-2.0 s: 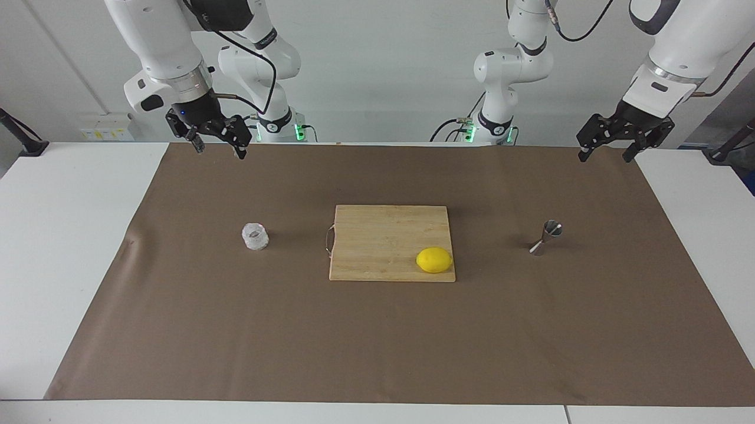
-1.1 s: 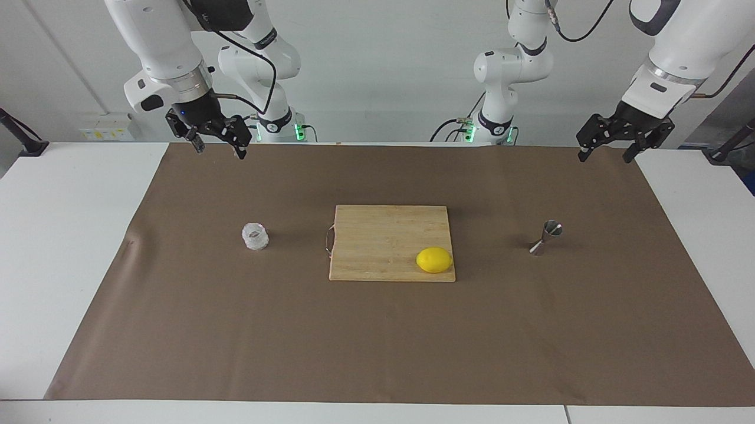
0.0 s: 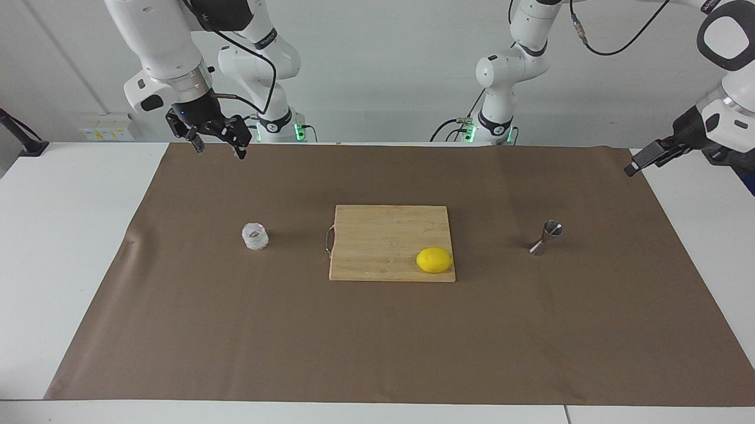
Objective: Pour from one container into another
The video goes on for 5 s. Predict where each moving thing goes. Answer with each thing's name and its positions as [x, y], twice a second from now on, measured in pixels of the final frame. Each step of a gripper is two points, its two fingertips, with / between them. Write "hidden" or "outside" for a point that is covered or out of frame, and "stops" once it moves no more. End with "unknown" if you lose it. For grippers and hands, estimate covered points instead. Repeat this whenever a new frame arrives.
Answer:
robot's left gripper: [630, 171]/[658, 163] [633, 194]/[644, 178] [636, 216]/[632, 194] [629, 228]/[618, 200] [620, 232]/[608, 203] [595, 259]/[582, 230] [578, 264]/[567, 233] [571, 262]/[561, 231] [566, 256]/[558, 225] [559, 252]/[553, 223] [556, 249]/[551, 220]

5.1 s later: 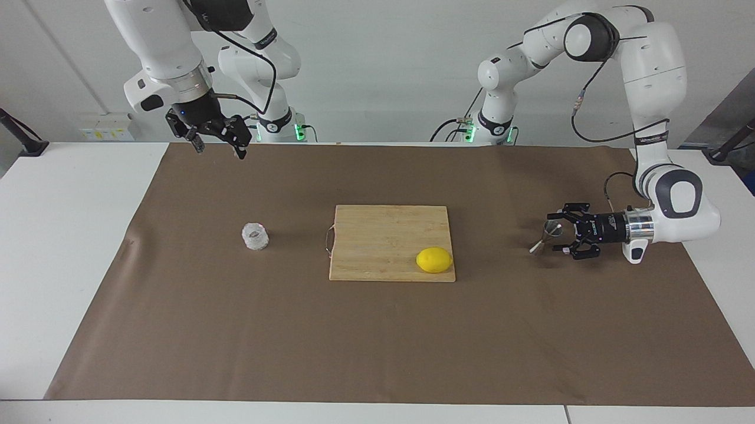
metal jigger: [546, 238] [546, 238] [546, 238] [546, 238] [546, 238] [545, 236] [545, 233] [547, 232] [545, 234] [524, 236] [490, 237]
robot's left gripper: [555, 248]/[550, 219] [550, 246]/[546, 218] [550, 245]/[545, 217] [550, 242]/[546, 218] [549, 242]/[545, 219] [550, 240]/[546, 221] [548, 237]/[546, 225] [551, 237]/[549, 227] [549, 239]/[546, 229] [535, 241]/[531, 230] [493, 243]/[489, 232]

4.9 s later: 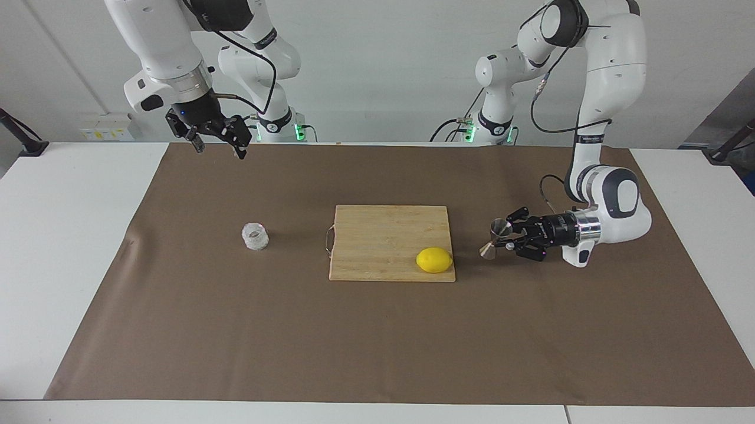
metal jigger: [494, 238] [479, 235] [411, 226] [399, 224] [386, 220] stops
robot's left gripper: [506, 244]/[502, 233] [462, 239]/[458, 228] [420, 232]/[417, 221] [396, 228]/[393, 217] [389, 226]/[385, 216] stops

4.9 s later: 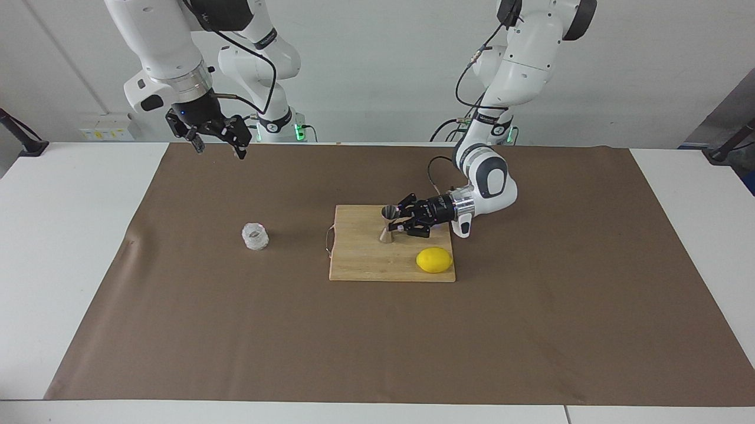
robot's left gripper: [390, 229]/[387, 221] [396, 236]/[388, 213] [400, 239]/[390, 213] [407, 239]/[397, 213] [430, 236]/[423, 209] [461, 234]/[456, 206] [489, 235]/[489, 210] [516, 234]/[523, 210] [528, 230]/[544, 210] [554, 221]/[580, 210] [576, 204]/[608, 199]

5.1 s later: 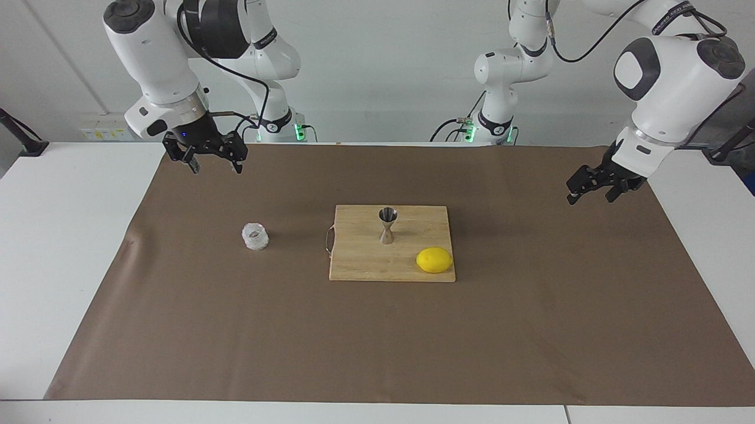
small clear glass cup: [255, 236] [255, 236] [255, 236] [255, 236] [255, 236] [255, 236] [256, 236] [256, 237] [258, 240] [272, 240] [295, 238]
robot's left gripper: [576, 201]/[611, 198] [558, 195]/[595, 196] [563, 183]/[602, 185] [571, 175]/[611, 177] [581, 158]/[622, 160] [580, 159]/[622, 160] [580, 158]/[621, 160] [580, 158]/[621, 160] [579, 159]/[620, 160] [576, 164]/[617, 166] [577, 165]/[618, 167]
robot's right gripper: [199, 169]/[238, 169] [218, 208]/[251, 192] [230, 236]/[253, 211] [240, 241]/[254, 215] [245, 249]/[255, 223] [249, 250]/[258, 224] [251, 253]/[258, 227] [252, 253]/[258, 232] [255, 252]/[259, 238] [273, 256]/[278, 241] [309, 248]/[314, 233]

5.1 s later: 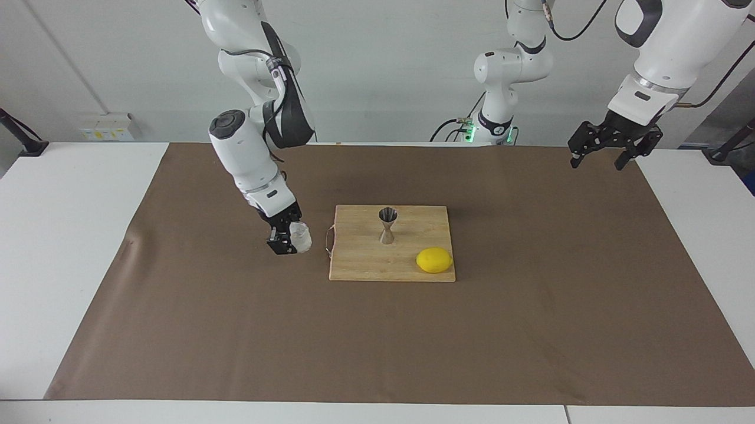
small clear glass cup: [298, 237] [332, 220] [342, 220] [354, 219] [363, 220] [364, 219] [375, 216] [371, 216] [372, 210] stops
robot's left gripper: [577, 166]/[618, 168] [575, 169]/[616, 170] [572, 168]/[613, 170] [571, 168]/[612, 171] [568, 167]/[609, 169] [564, 163]/[605, 166] [571, 155]/[611, 157] [571, 149]/[612, 152] stops
robot's right gripper: [311, 246]/[316, 231] [328, 235]/[332, 219] [335, 236]/[338, 221] [348, 236]/[349, 221] [360, 239]/[358, 224] [368, 233]/[364, 219] [370, 232]/[367, 218] [363, 234]/[360, 221] [369, 225]/[364, 215] stops

